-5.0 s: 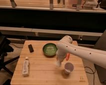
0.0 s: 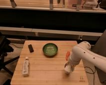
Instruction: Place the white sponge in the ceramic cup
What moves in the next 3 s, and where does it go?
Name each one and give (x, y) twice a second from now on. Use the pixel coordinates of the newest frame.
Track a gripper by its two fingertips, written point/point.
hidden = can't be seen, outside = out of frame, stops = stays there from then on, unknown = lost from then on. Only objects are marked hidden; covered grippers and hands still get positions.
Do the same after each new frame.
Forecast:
robot's right gripper: (71, 66)/(70, 65) (71, 66)/(70, 66) (71, 66)/(71, 66) (72, 66)/(71, 66) (72, 66)/(71, 66) (73, 66)/(72, 66) (74, 68)/(68, 65)

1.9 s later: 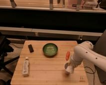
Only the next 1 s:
robot's right gripper: (72, 66)/(71, 66) (73, 66)/(72, 66) (74, 67)/(70, 65)

